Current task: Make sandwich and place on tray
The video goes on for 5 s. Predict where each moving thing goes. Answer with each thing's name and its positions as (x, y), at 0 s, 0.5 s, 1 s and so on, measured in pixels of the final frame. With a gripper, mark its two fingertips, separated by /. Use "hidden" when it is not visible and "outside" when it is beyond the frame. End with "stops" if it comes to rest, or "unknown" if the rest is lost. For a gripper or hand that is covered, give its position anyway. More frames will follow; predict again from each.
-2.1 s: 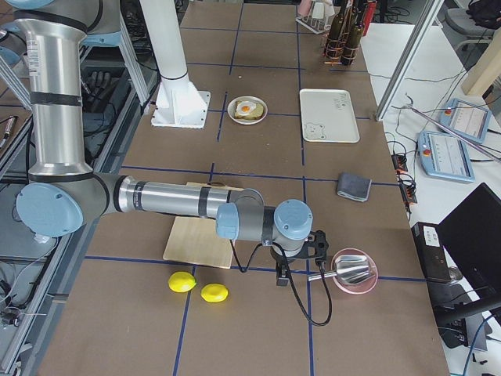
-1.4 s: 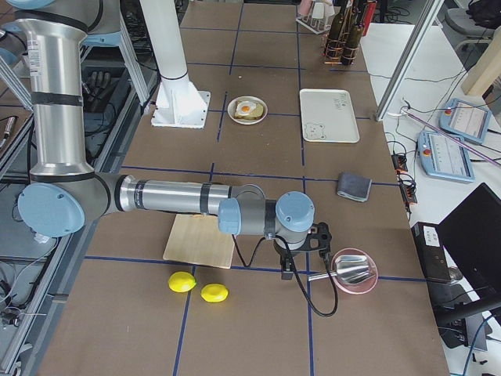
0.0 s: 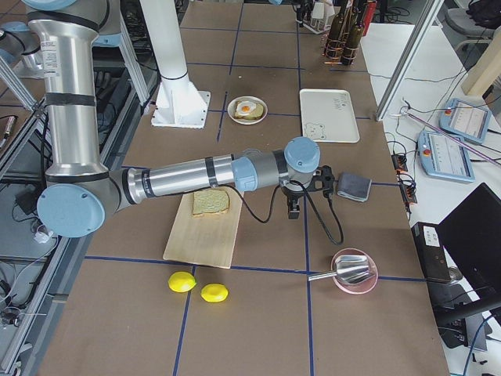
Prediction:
bread slice: (211, 201) (211, 201) (211, 201) (211, 201) (211, 201) (211, 201) (211, 201) (211, 201) (211, 201) (216, 190) (222, 180)
robot's left gripper: (306, 23)/(300, 29) (298, 31)/(295, 36) (288, 43)/(286, 47) (285, 51)/(283, 55) stops
robot's right gripper: (283, 185)/(285, 210) (267, 184)/(268, 208) (248, 189)/(247, 212) (229, 189)/(228, 211) (215, 197)/(214, 218) (210, 201)/(210, 219) (209, 205)/(209, 219) (209, 207)/(208, 220) (209, 212)/(209, 214) (210, 207)/(210, 209) (219, 192)/(218, 193)

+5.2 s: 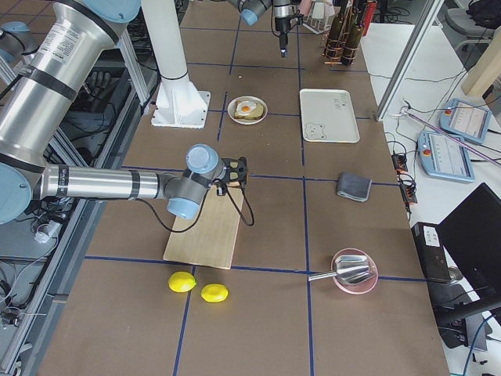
bread slice: (224, 175) (232, 153) (241, 130) (250, 107) (249, 106) (248, 106) (248, 106) (248, 106) hidden hidden hidden
robot's left gripper: (284, 53)/(283, 58) (285, 54)/(283, 58) (285, 55)/(283, 59) (285, 55)/(283, 59) (285, 55)/(283, 59) (282, 60)/(280, 64) (269, 75)/(267, 80) (259, 85)/(258, 89) (252, 94)/(251, 97) (250, 97)/(249, 100) (249, 99)/(248, 101)
robot's right gripper: (225, 183)/(225, 184) (257, 149)/(257, 151) (264, 113)/(264, 114) (250, 105)/(250, 106) (247, 107)/(247, 108) (252, 99)/(251, 110) (269, 98)/(265, 115) (276, 101)/(273, 119) (279, 108)/(276, 126) stops

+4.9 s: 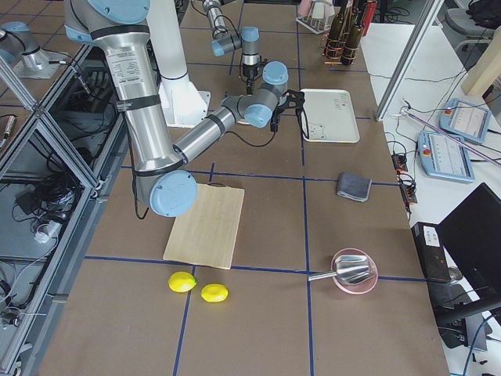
bread slice: hidden hidden hidden hidden (304, 93) (312, 97) (321, 101) (331, 104) stops
white plate with egg toast: (247, 110) (247, 110) (255, 109) (277, 104) (299, 100) (311, 103) (321, 107) (331, 111) stops
robot's left gripper: (249, 99)/(249, 101) (249, 100)/(249, 101) (250, 99)/(250, 99) (264, 90)/(264, 90) (288, 91)/(289, 91) (312, 94)/(312, 94) (318, 99)/(318, 99) (313, 97)/(318, 98) (302, 79)/(308, 82) (305, 51)/(305, 59) (306, 24)/(303, 33)
robot's right gripper: (278, 111)/(275, 130) (278, 111)/(275, 130) (280, 113)/(277, 132) (281, 136)/(280, 156) (286, 168)/(290, 187) (290, 199)/(295, 222) (288, 202)/(293, 226) (289, 203)/(293, 227) (289, 204)/(293, 228) (289, 206)/(293, 230) (287, 208)/(290, 233)

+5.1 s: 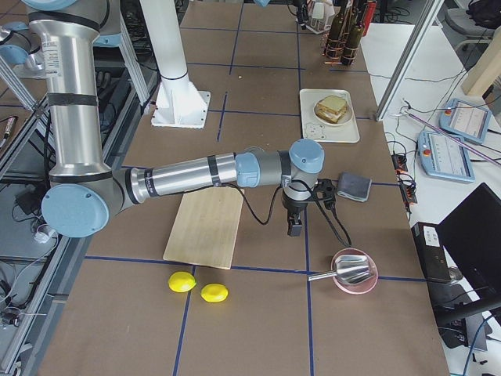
robot's left gripper: (306, 22)/(303, 31) (308, 24)/(306, 33) (301, 19)/(299, 29) (296, 4)/(292, 12) outside/(286, 1) outside outside stops
robot's right gripper: (287, 208)/(290, 233) (287, 209)/(291, 233) (287, 210)/(290, 235) (286, 213)/(289, 238) (284, 222)/(284, 249) (282, 229)/(281, 257) (281, 230)/(280, 258) (280, 231)/(279, 259) (279, 231)/(278, 259) (281, 223)/(281, 251) (277, 211)/(278, 238)

